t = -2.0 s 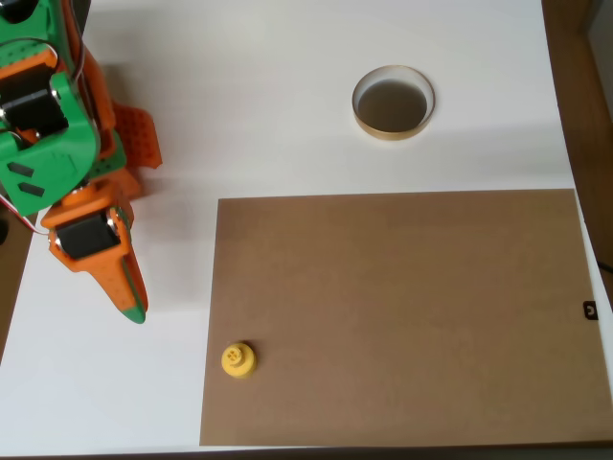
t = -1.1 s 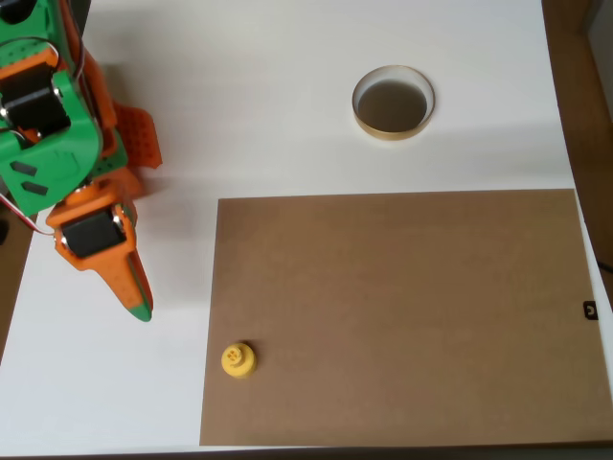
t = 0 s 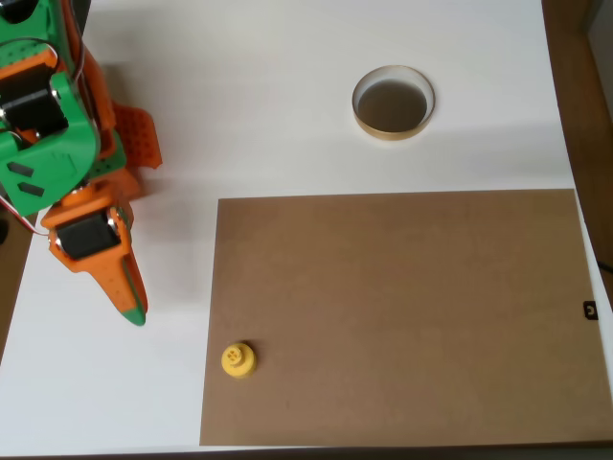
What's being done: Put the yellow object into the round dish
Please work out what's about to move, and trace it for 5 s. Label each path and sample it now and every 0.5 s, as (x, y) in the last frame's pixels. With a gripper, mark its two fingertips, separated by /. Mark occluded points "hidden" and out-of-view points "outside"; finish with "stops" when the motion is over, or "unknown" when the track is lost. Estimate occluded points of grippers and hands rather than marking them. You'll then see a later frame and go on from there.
gripper: (144, 319)/(143, 322) (131, 316)/(117, 366) (143, 315)/(140, 332) (161, 310)/(160, 325) (151, 316)/(149, 325) (152, 317)/(150, 323) (152, 317)/(151, 323) (152, 317)/(151, 323) (153, 318)/(152, 323) (164, 309)/(168, 323) (172, 301)/(186, 328)

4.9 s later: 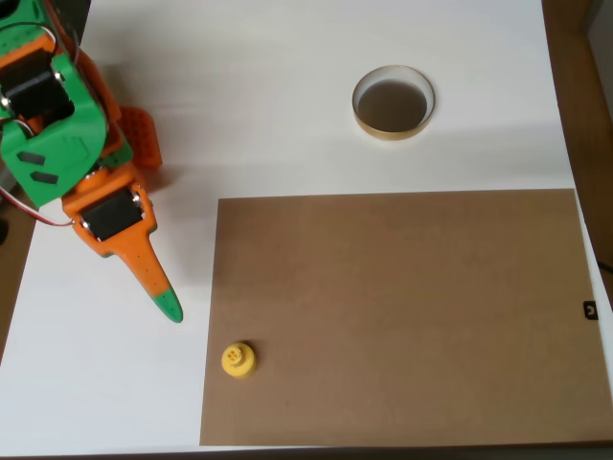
yellow cylindrical piece: (239, 360) (239, 360) (239, 360) (239, 360) hidden hidden hidden (247, 332) (278, 259) (309, 187) (334, 127)
gripper: (169, 302)/(181, 326) (198, 302)/(227, 333) (208, 308)/(250, 353) (212, 331)/(255, 383) (222, 343)/(262, 391) (227, 346)/(252, 377) (230, 352)/(242, 367) (244, 330)/(258, 343) (286, 249)/(305, 254) (308, 184)/(327, 182) (325, 141)/(343, 136)

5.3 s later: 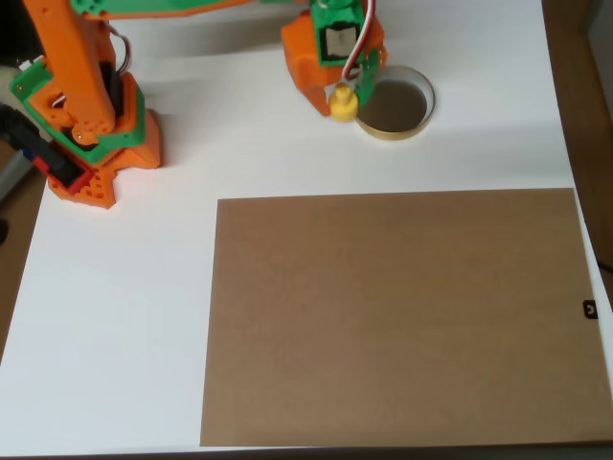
yellow cylindrical piece: (343, 103) (366, 89) (386, 82) (392, 80) (394, 88) (397, 98) stops
gripper: (331, 115)/(349, 109) (355, 100)/(371, 93) (375, 94)/(390, 87) (381, 90)/(396, 83) (375, 93)/(416, 75) (353, 87)/(402, 63) (299, 117)/(357, 92) (264, 186)/(319, 178) (195, 266)/(229, 279) (142, 300)/(155, 320) (142, 312)/(147, 331)

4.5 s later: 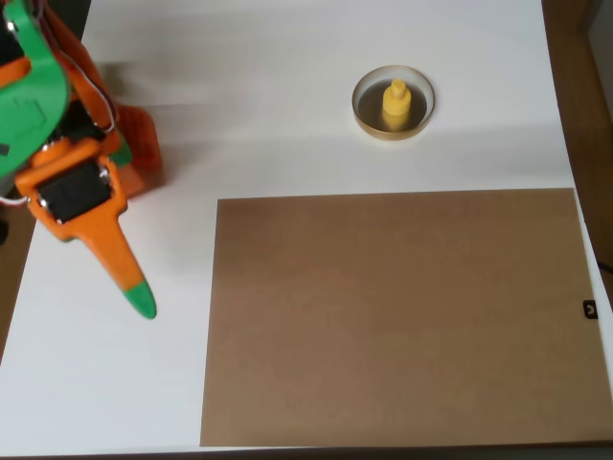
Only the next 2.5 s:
gripper: (142, 300)/(155, 320) (142, 312)/(147, 331) (134, 319)/(135, 332) (138, 321)/(138, 321) stops

